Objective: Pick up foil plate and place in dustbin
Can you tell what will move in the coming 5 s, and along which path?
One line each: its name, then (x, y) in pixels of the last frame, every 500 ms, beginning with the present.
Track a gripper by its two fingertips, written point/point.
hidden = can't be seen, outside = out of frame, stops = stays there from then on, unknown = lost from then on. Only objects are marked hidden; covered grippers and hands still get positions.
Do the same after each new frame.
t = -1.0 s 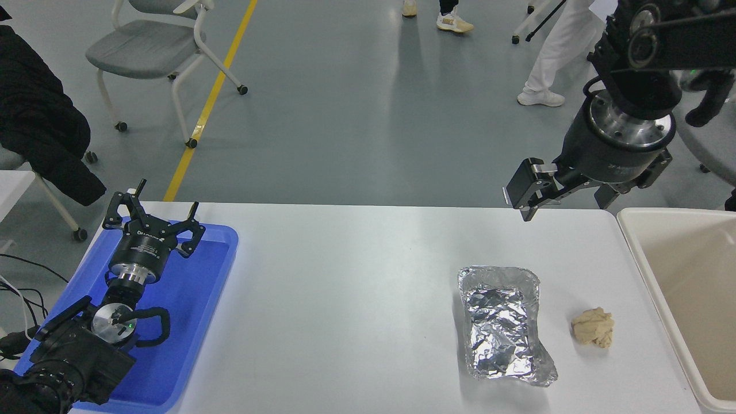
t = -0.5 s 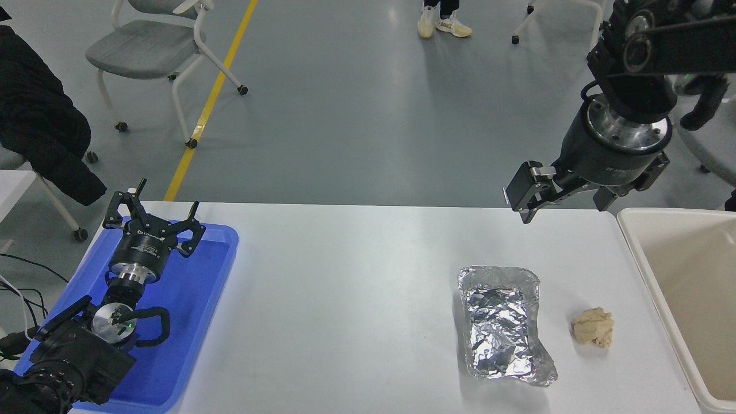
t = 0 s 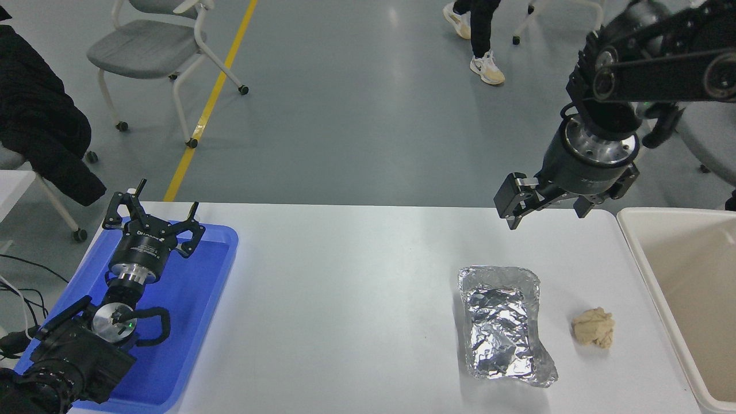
crumpled silver foil plate: (504, 324) (504, 324) (504, 324) (503, 324) (497, 322) (514, 288) (564, 225) (597, 190) (686, 176) (728, 219) (728, 271)
robot's right gripper: (519, 225)/(581, 215) (526, 267)/(578, 262) (524, 309)/(571, 310) (523, 331)/(540, 332) (520, 330)/(520, 330) (538, 298)/(538, 298) (599, 221)/(599, 221) (640, 186)/(640, 186) outside outside outside

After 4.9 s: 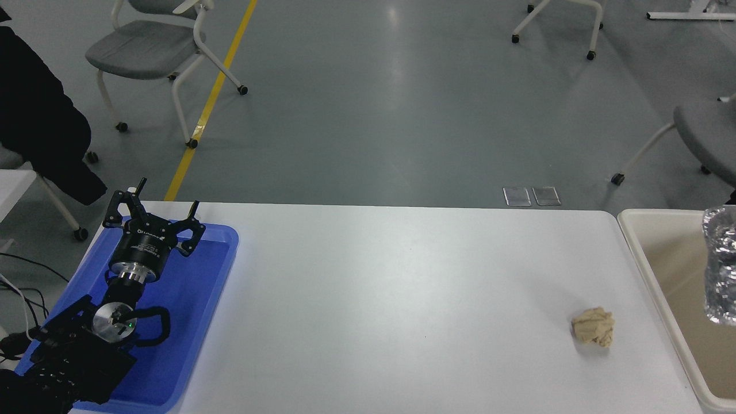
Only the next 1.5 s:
crumpled silver foil plate: (730, 267) (718, 296) hidden hidden
robot's right gripper: outside outside (700, 259)/outside (615, 238)/(669, 235)

